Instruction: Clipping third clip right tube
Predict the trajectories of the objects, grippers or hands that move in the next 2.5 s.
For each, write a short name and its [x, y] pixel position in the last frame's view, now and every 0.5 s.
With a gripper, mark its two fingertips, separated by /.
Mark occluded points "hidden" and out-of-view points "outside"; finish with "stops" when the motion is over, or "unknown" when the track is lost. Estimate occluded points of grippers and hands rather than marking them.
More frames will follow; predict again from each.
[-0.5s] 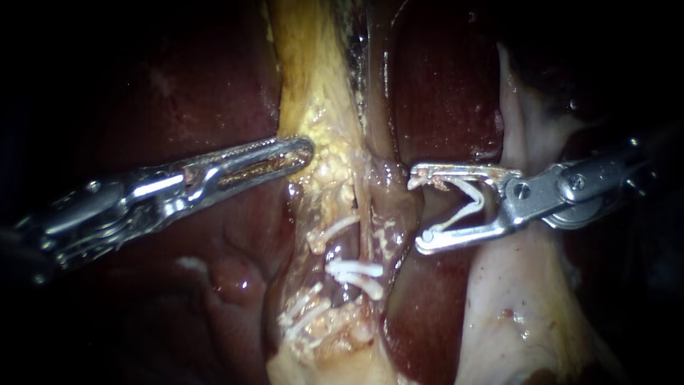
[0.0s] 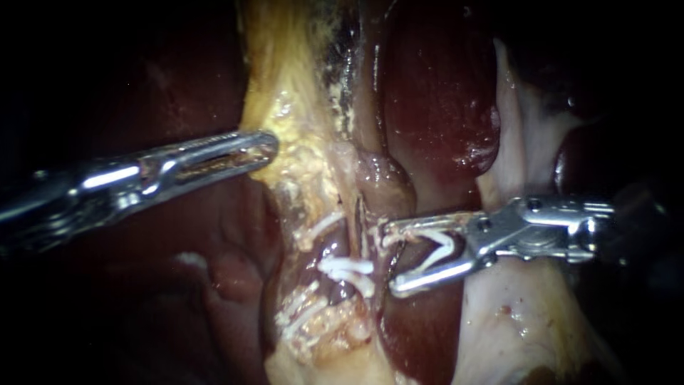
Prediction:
white surgical clip: [425, 253] [376, 231] [355, 244] [339, 247] [329, 224] [326, 210]
yellowish gallbladder: [299, 94] [284, 92] stops
left gripper: [274, 138]/[275, 149] [247, 142]/[247, 153] stops
right gripper: [384, 228]/[392, 289] [347, 212]/[342, 258] [320, 231]/[323, 268] [300, 241]/[307, 272] [290, 222]/[292, 238] [289, 206]/[287, 213]

